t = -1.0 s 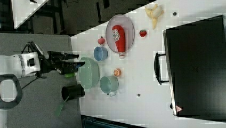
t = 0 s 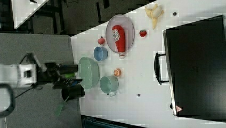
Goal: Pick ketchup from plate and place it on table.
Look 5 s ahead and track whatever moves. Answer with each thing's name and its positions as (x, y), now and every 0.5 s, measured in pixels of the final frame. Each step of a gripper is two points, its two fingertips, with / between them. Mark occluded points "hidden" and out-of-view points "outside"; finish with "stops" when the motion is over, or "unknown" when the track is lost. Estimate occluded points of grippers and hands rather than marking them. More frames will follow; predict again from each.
red plush ketchup bottle: (119, 40) (119, 40) (119, 40) (119, 40) (119, 40) (118, 38) (115, 36) (105, 38) (99, 46) (101, 54) (116, 63)
black robot gripper: (76, 70)/(82, 80) (97, 63)/(102, 67) (110, 56)/(114, 57) (115, 50)/(119, 51) (120, 44)/(124, 45) (121, 40)/(126, 41) (118, 38)/(123, 38) (108, 41)/(112, 41) (102, 49)/(107, 50) (103, 58)/(109, 60) (116, 66)/(123, 69)

